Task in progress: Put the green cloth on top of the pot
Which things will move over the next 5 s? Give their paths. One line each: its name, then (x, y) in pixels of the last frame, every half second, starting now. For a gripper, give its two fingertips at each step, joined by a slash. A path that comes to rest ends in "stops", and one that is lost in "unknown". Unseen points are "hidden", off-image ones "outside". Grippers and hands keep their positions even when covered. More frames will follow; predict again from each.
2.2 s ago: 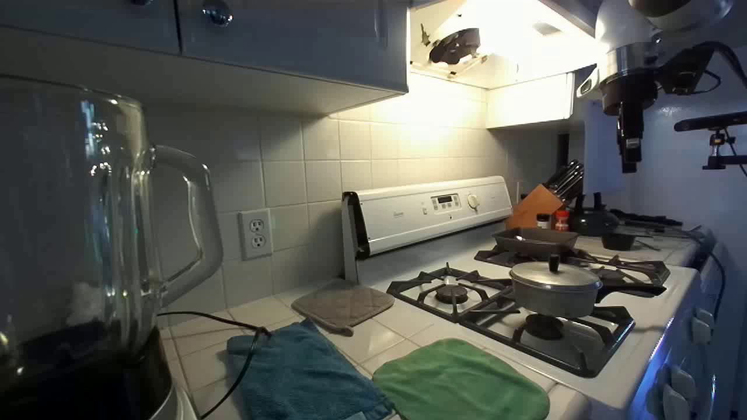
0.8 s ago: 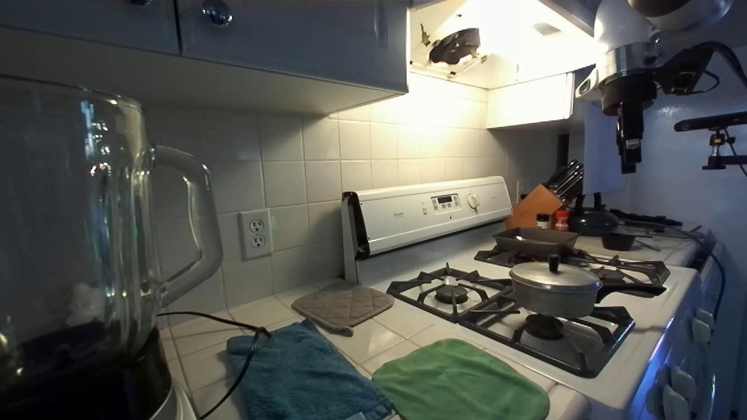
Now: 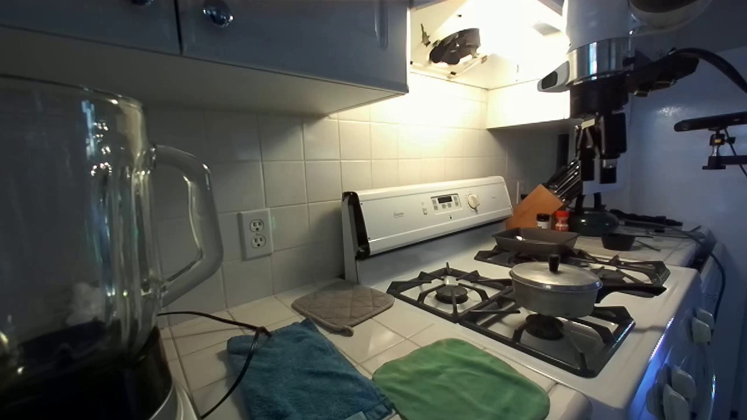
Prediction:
gripper: (589, 180)/(607, 183) (557, 202)/(580, 209) (551, 211)/(575, 218) (547, 214)/(563, 222) (518, 245)/(541, 258) (503, 264)/(526, 280) (499, 268)/(520, 284) (470, 294)/(487, 314) (462, 325)/(479, 351) (454, 339)/(471, 368) (447, 345)/(463, 375)

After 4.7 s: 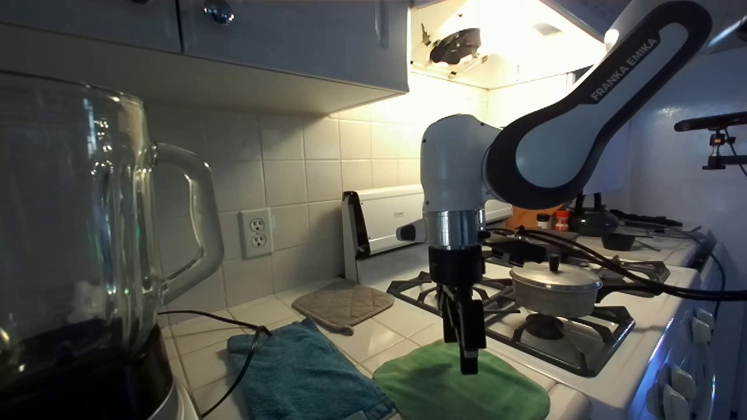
green cloth: (460, 384) (460, 384) (460, 384) (460, 384) (459, 381) (458, 377) (459, 344) (466, 313) (488, 294) (514, 282) (518, 269)
gripper: (452, 343)/(468, 372) (443, 343)/(459, 374) (439, 338)/(451, 367) (440, 341)/(449, 365) (439, 346)/(442, 354) (441, 343)/(441, 345) (449, 302)/(449, 304) (460, 270)/(460, 271) (484, 252)/(483, 254) (513, 241)/(512, 242) (523, 230)/(521, 231)

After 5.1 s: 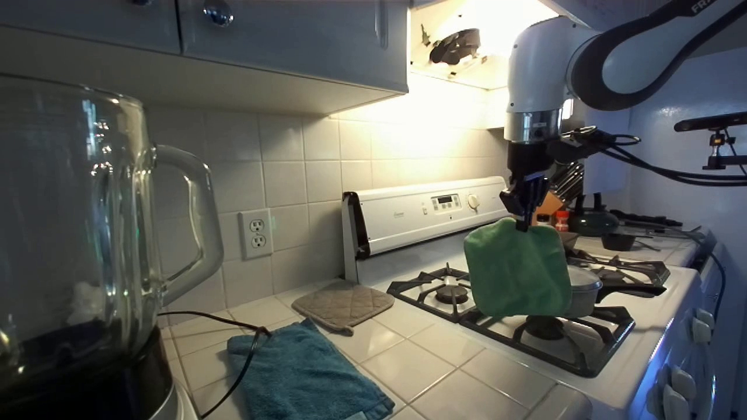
green cloth: (518, 267) (535, 265) (542, 270) (548, 272) (552, 269) (557, 267) (563, 267) (557, 272) stops
gripper: (523, 229)/(522, 230) (536, 227)/(534, 228) (551, 230)/(548, 231) (562, 232)/(560, 233) (571, 234)/(568, 235) (583, 239)/(580, 240) (591, 239)/(588, 240) (598, 237)/(582, 241) (606, 228)/(568, 238) (582, 219)/(539, 225) (580, 215)/(539, 223)

